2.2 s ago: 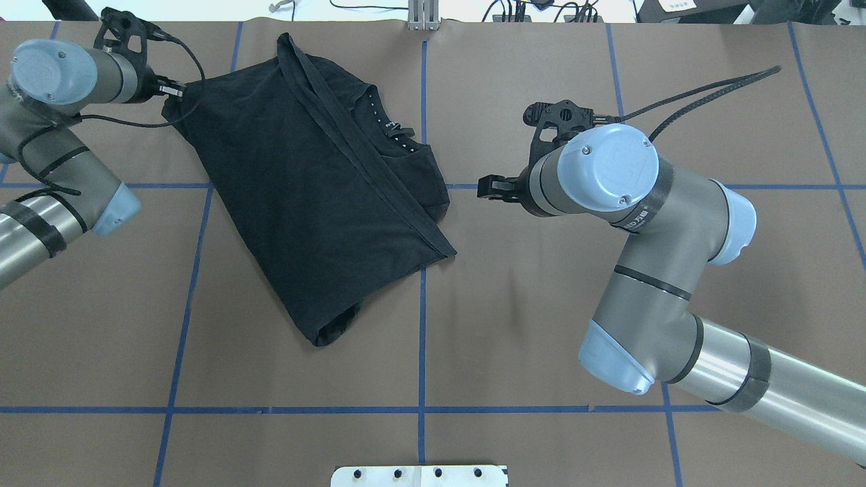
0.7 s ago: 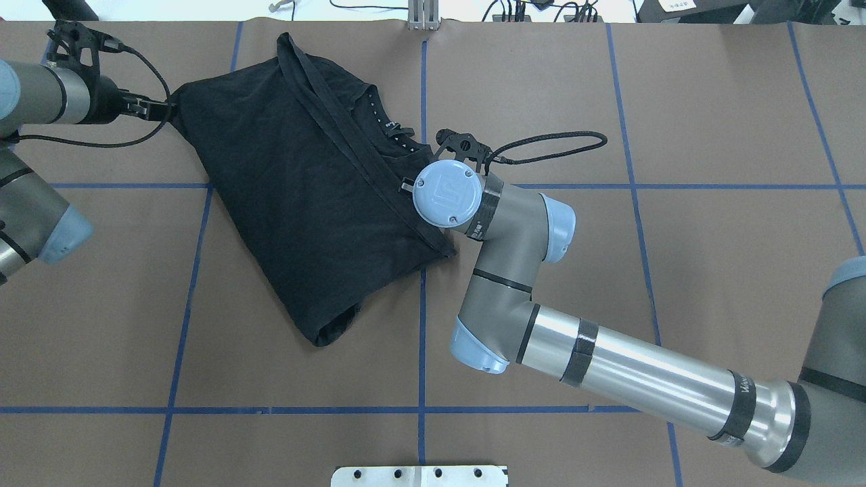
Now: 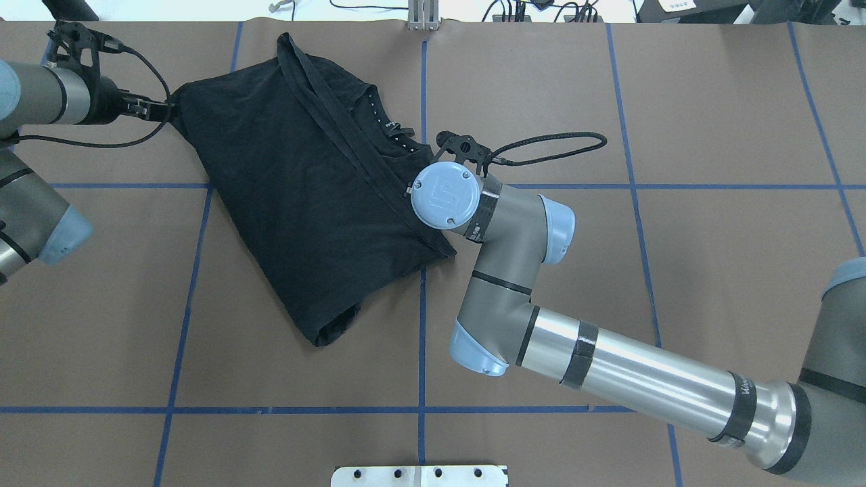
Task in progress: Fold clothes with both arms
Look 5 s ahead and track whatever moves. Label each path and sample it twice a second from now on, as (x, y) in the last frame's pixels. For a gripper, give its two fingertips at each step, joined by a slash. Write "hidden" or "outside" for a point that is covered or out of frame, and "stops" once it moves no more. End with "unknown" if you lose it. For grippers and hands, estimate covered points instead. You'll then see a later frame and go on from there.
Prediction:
black shirt: (314, 187) (348, 210) (367, 239) (377, 255) stops
robot's right gripper: (443, 207)/(444, 208) (479, 248)/(480, 248) (472, 317)/(474, 317) (475, 347)/(479, 348) (460, 307)/(500, 313) (422, 245)/(476, 250) (398, 215)/(446, 218) (411, 220)/(456, 220) (409, 221)/(454, 221) (411, 223)/(455, 222) (418, 224)/(463, 220)

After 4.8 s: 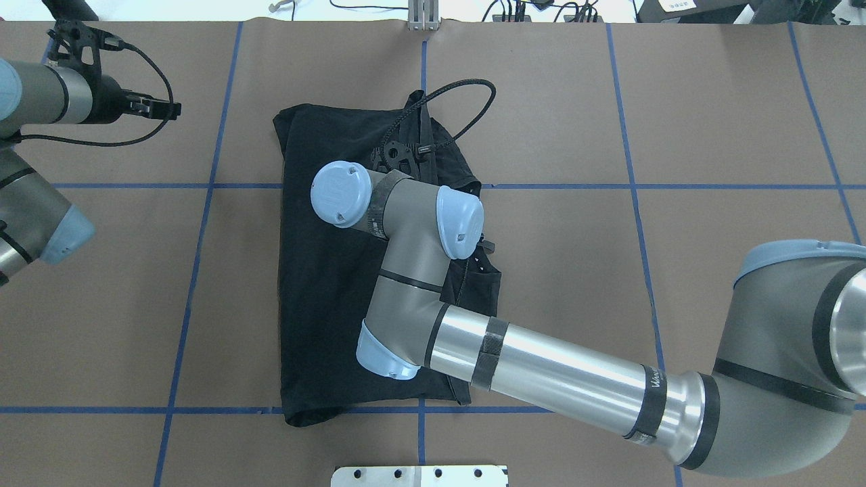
robot's right gripper: (414, 224)/(458, 221) (431, 218)/(475, 210) (478, 217)/(522, 205) (483, 217)/(531, 204) (427, 242)/(477, 236) (428, 287)/(477, 282) (444, 295)/(492, 290) (476, 291)/(524, 283) (480, 270)/(530, 260) (420, 218)/(471, 212) (403, 174)/(451, 170)

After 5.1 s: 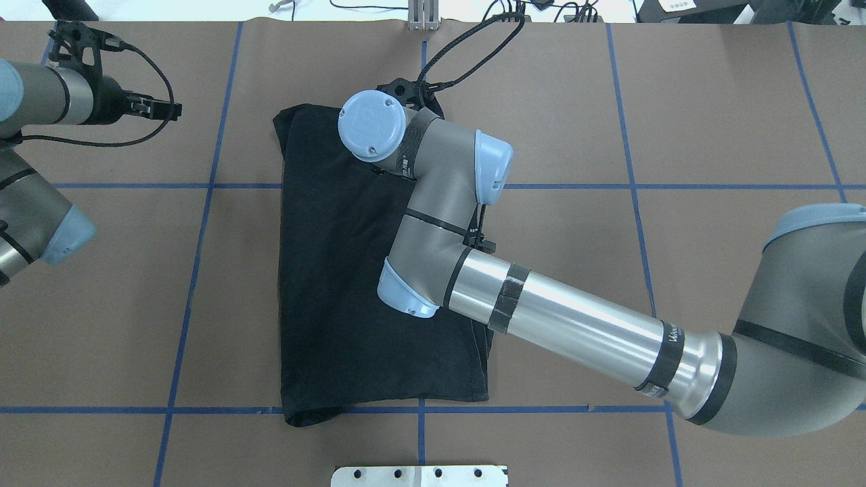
robot's left gripper: (134, 97)/(179, 110) (134, 97)/(179, 110) (134, 97)/(180, 109) (135, 97)/(181, 109) (141, 96)/(186, 108) (174, 133)/(217, 139) (217, 227)/(259, 227) (244, 326)/(290, 322) (259, 375)/(309, 370) (276, 388)/(305, 386) (278, 397)/(306, 395)
robot's right gripper: (404, 171)/(450, 167) (415, 169)/(460, 166) (420, 170)/(464, 166) (452, 158)/(495, 149) (464, 154)/(510, 145) (468, 176)/(519, 169) (479, 229)/(535, 226) (480, 256)/(536, 254) stops

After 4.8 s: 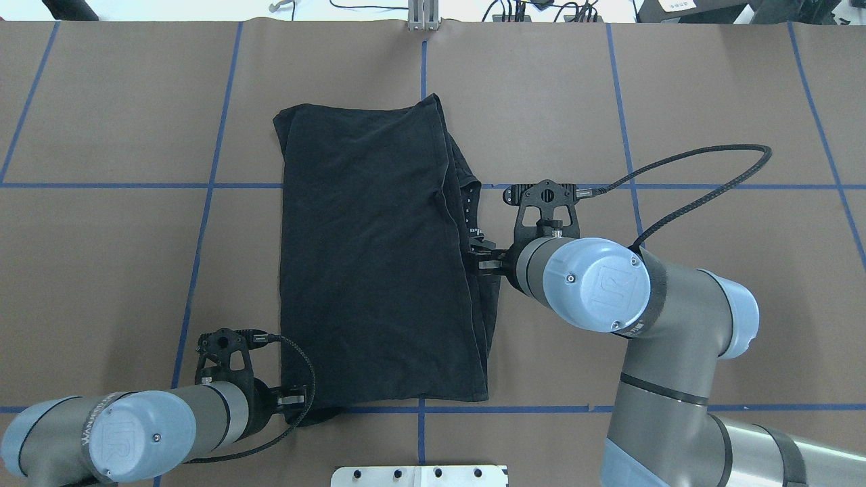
robot's left gripper: (277, 393)/(305, 391) (278, 402)/(307, 401) (287, 404)/(300, 403) (293, 403)/(293, 403) stops
robot's right gripper: (482, 258)/(538, 257) (482, 258)/(538, 257) (482, 260)/(538, 258) (472, 276)/(528, 276) (457, 303)/(508, 313) (458, 313)/(494, 327) (465, 321)/(494, 333) (465, 326)/(492, 337) (469, 330)/(497, 341) (474, 336)/(486, 340) (479, 338)/(487, 341)

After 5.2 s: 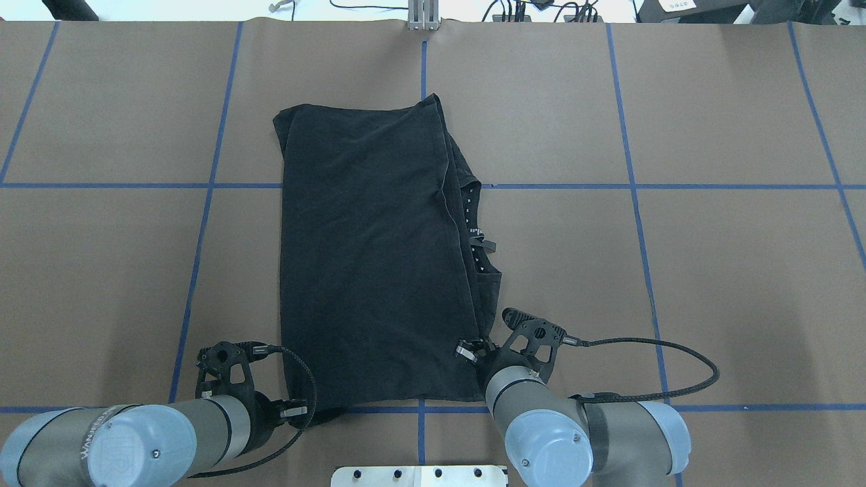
black shirt: (379, 257) (378, 268) (377, 294) (377, 293) (376, 266) (371, 245) (369, 236) (368, 232) stops
robot's left gripper: (295, 406)/(295, 406) (299, 407)/(300, 407) (284, 424)/(284, 424) (276, 398)/(276, 398) (294, 330)/(295, 329) (268, 259)/(269, 259) (264, 204)/(264, 204) (266, 183)/(266, 182) (271, 171)/(276, 170) (239, 168)/(284, 170) (227, 171)/(279, 175)
robot's right gripper: (481, 339)/(483, 340) (478, 336)/(480, 337) (486, 360)/(487, 361) (476, 323)/(477, 324) (470, 267)/(471, 268) (457, 225)/(459, 226) (440, 193)/(441, 193) (440, 187)/(441, 187) (433, 169)/(456, 175) (405, 166)/(456, 176) (389, 220)/(430, 225)

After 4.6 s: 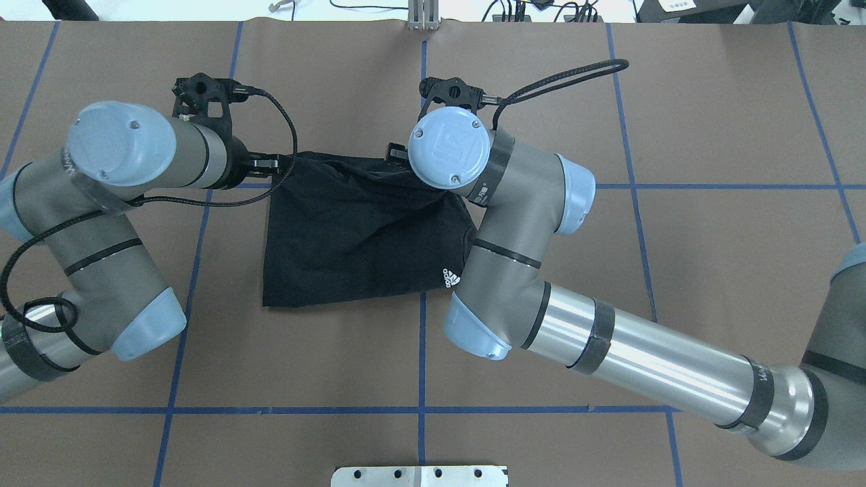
robot's left gripper: (236, 169)/(283, 172) (227, 171)/(279, 175) (226, 171)/(279, 174) (226, 171)/(278, 174) (221, 174)/(274, 177) (205, 188)/(258, 193) (142, 204)/(196, 212) (4, 184)/(59, 207) outside outside outside
robot's right gripper: (401, 172)/(452, 182) (393, 222)/(429, 226) (417, 177)/(417, 177) (439, 121)/(439, 121) (438, 137)/(439, 137) (495, 171)/(538, 172) (636, 191)/(692, 183) (827, 216)/outside outside outside outside

